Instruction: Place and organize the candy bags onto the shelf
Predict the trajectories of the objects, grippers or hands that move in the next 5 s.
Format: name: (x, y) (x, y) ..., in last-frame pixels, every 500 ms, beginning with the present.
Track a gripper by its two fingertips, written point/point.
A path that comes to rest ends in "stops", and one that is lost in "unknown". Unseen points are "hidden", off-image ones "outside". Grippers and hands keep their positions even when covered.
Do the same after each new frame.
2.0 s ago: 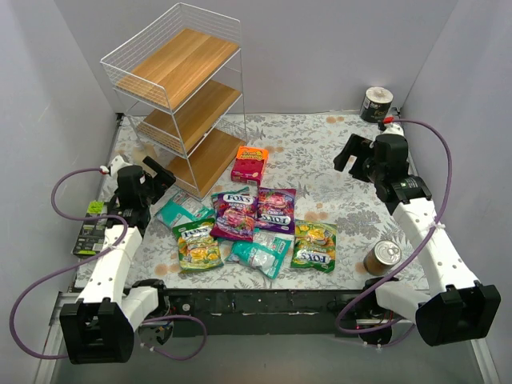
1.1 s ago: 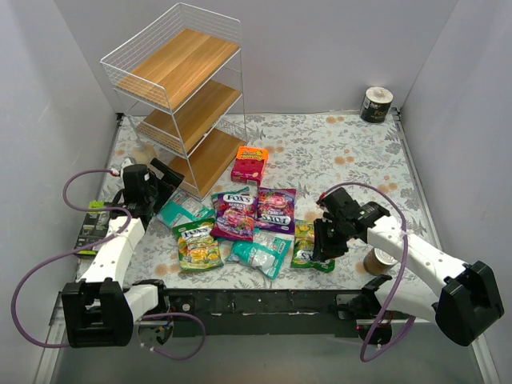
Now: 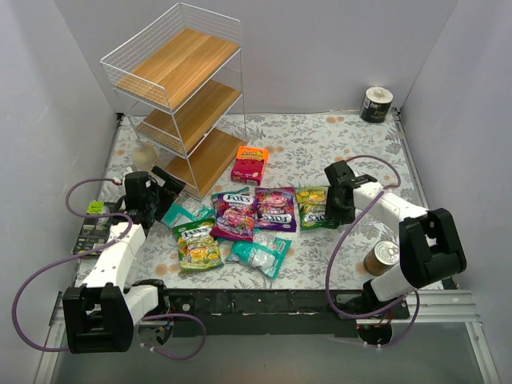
green and yellow candy bag: (316, 207) (316, 207) (316, 207) (316, 207) (315, 203) (313, 178) (284, 134) (231, 122) (184, 130) (182, 130) (177, 128)
robot's left gripper: (169, 204)/(184, 183) (170, 205)/(185, 183) (173, 205)/(189, 184) (166, 207)/(182, 184) (164, 209)/(180, 186) (166, 216)/(181, 192) (170, 219)/(186, 196) (175, 223)/(193, 202) (172, 226)/(191, 205) stops
robot's right gripper: (330, 221)/(341, 223) (307, 203)/(326, 219) (307, 215)/(314, 237) (314, 209)/(315, 226) (315, 218)/(315, 218) (314, 183)/(314, 183) (290, 134)/(290, 134) (236, 111)/(236, 111) (192, 133)/(192, 133) (193, 133)/(193, 133) (181, 127)/(181, 127)

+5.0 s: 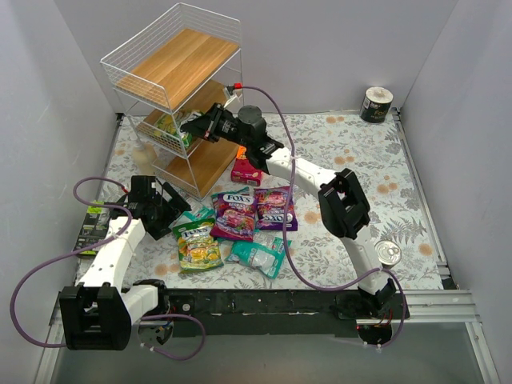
green and yellow candy bag: (198, 246) (198, 246) (198, 246) (198, 246) (200, 249) (211, 254) (228, 253) (235, 249) (235, 250) (238, 258) (246, 258)
teal and white candy bag: (260, 253) (260, 253) (260, 253) (260, 253) (260, 253) (265, 251) (274, 247) (303, 227) stops
purple candy bag: (234, 216) (234, 216) (234, 216) (234, 216) (234, 216) (237, 216) (247, 208) (250, 205) stops
purple candy bag: (275, 209) (275, 209) (275, 209) (275, 209) (275, 209) (275, 209) (276, 205) (277, 197) stops
robot's left gripper: (170, 229)/(190, 209) (170, 229)/(190, 209) (169, 228)/(190, 207) (173, 231)/(192, 208) (176, 252)/(191, 229) (196, 260)/(205, 246) (213, 257)/(223, 245) (218, 249)/(231, 236) (213, 255)/(220, 249) (223, 269)/(228, 264) (230, 271)/(235, 265)
robot's right gripper: (182, 127)/(182, 127) (179, 131)/(179, 131) (187, 128)/(202, 134) (243, 161)/(265, 163) (256, 211)/(274, 207) (258, 246)/(273, 239) (265, 248)/(282, 244) (296, 218)/(314, 219) (264, 236)/(276, 232) (264, 256)/(282, 253) (272, 270)/(291, 277)

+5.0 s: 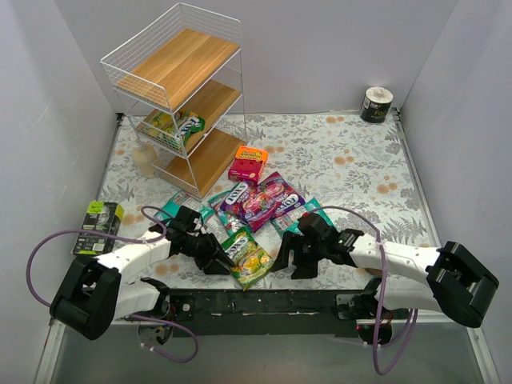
green and yellow candy bag: (246, 258) (245, 258) (243, 256) (245, 253) (250, 241) (260, 203) (271, 156) (249, 117) (220, 97) (215, 93) (214, 94)
robot's left gripper: (230, 272)/(235, 266) (230, 277)/(236, 271) (232, 279)/(236, 274) (232, 280)/(239, 274) (224, 264)/(239, 253) (211, 248)/(229, 236) (204, 261)/(223, 249) (207, 261)/(225, 248) (203, 255)/(221, 243) (191, 244)/(210, 231) (189, 245)/(209, 233)
robot's right gripper: (272, 270)/(290, 277) (253, 267)/(268, 279) (248, 258)/(260, 271) (256, 262)/(257, 262) (262, 254)/(262, 254) (269, 213)/(269, 213) (282, 170)/(282, 170) (270, 131)/(270, 131) (238, 103)/(238, 103) (223, 89)/(223, 89) (220, 92)/(220, 92)

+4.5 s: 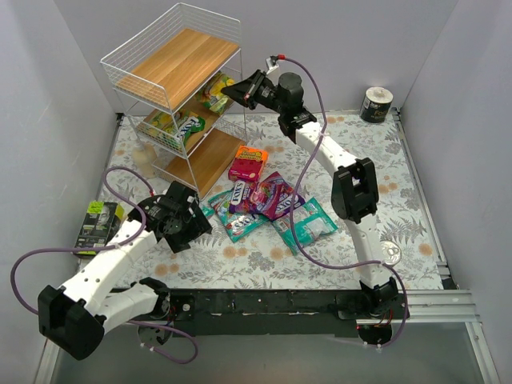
robot's left gripper: (190, 245)/(209, 232) (188, 245)/(208, 233) (185, 245)/(208, 232) (187, 242)/(210, 229) (189, 241)/(212, 228) (190, 240)/(213, 228) (190, 240)/(213, 228) (189, 240)/(212, 227) (188, 239)/(212, 227) (188, 239)/(212, 227) (180, 235)/(203, 219)
robot's right gripper: (222, 90)/(222, 90) (220, 94)/(220, 94) (220, 92)/(224, 101) (226, 89)/(231, 95) (227, 97)/(232, 103) (238, 98)/(247, 105) (234, 109)/(241, 115) (229, 104)/(230, 105) (222, 98)/(222, 98) (222, 98)/(230, 104) (248, 127)/(265, 131)

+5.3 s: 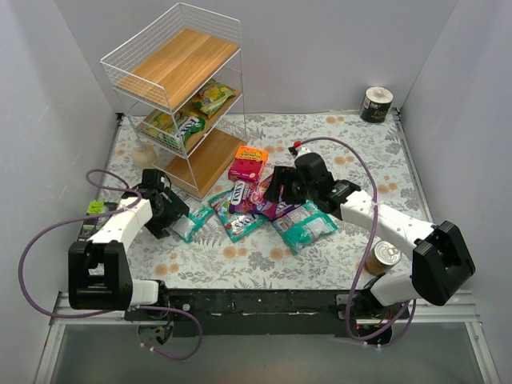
teal and white candy bag: (186, 217) (190, 219) (194, 221) (198, 225) (198, 225) (199, 225) (201, 221) (207, 202) (223, 186) (230, 171) (216, 157)
robot's left gripper: (168, 233)/(186, 216) (177, 230)/(190, 217) (202, 246)/(215, 234) (194, 242)/(211, 227) (171, 237)/(185, 220) (180, 242)/(188, 232) (182, 241)/(189, 233) (167, 224)/(185, 203) (156, 227)/(176, 203) (157, 231)/(177, 208) (163, 238)/(182, 215)
robot's right gripper: (264, 195)/(281, 196) (269, 197)/(286, 197) (271, 202)/(288, 202) (256, 214)/(275, 213) (215, 230)/(230, 226) (204, 227)/(219, 225) (209, 227)/(210, 227) (211, 218)/(211, 218) (232, 182)/(232, 182) (246, 172)/(246, 172) (223, 154)/(223, 154)

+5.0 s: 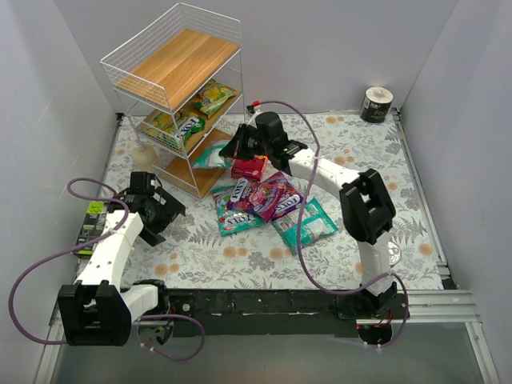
teal and white candy bag: (214, 156) (202, 164) (193, 171) stops
robot's left gripper: (164, 238)/(183, 215) (162, 242)/(182, 218) (160, 241)/(180, 217) (159, 239)/(179, 215) (159, 239)/(179, 215) (160, 238)/(179, 214) (161, 235)/(181, 212) (176, 236)/(194, 213) (182, 229)/(200, 209) stops
robot's right gripper: (221, 153)/(221, 153) (211, 166)/(211, 166) (197, 175)/(197, 175) (199, 179)/(199, 179) (200, 184)/(200, 184) (194, 185)/(202, 191) (207, 177)/(218, 183) (259, 186)/(273, 191) (274, 192)/(288, 197) (268, 200)/(281, 204) (263, 205)/(272, 211)

